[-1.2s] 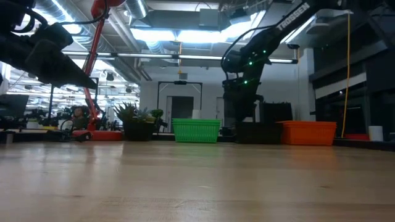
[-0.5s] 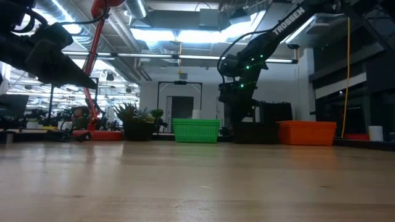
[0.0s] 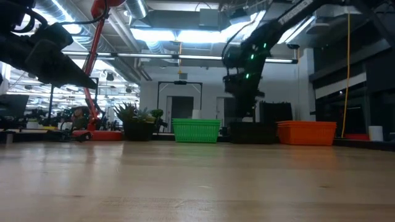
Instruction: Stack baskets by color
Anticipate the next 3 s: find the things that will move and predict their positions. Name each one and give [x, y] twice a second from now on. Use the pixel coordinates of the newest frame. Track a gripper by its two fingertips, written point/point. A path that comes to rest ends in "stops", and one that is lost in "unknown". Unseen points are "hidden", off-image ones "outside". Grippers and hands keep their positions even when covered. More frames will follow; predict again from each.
robot's right gripper: [239, 119]/[241, 119] [241, 74]/[242, 75] [268, 89]/[268, 90] [309, 84]/[307, 85] [317, 37]/[314, 40] [327, 22]/[323, 25] [326, 24]/[323, 27]

